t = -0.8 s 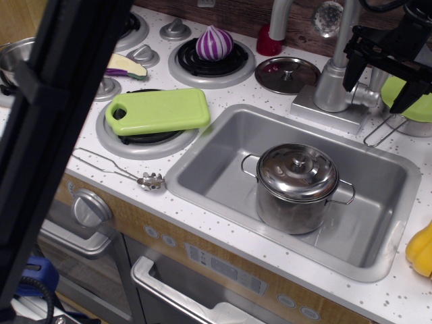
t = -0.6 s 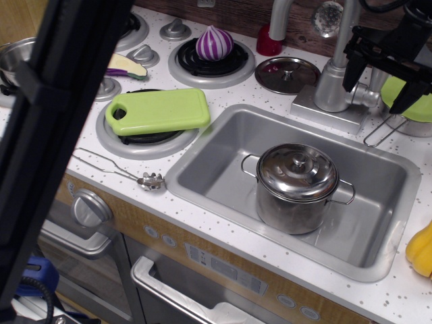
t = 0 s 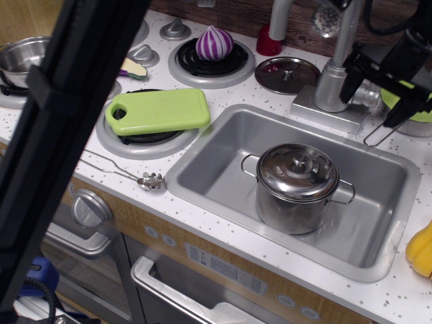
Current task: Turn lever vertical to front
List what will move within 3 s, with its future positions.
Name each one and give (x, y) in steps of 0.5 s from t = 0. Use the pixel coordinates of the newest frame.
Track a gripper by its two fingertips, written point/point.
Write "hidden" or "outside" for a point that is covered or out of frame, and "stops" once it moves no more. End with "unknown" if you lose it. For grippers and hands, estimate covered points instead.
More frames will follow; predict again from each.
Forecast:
silver faucet lever: (375, 81) (375, 81) (375, 81) (375, 82) (371, 91) (368, 101) (367, 108)
black gripper: (344, 102)/(387, 126) (359, 78)/(404, 101) (367, 65)/(402, 83) (371, 65)/(396, 75) (362, 84)/(386, 93) (356, 107)/(379, 115) (351, 119)/(375, 126)

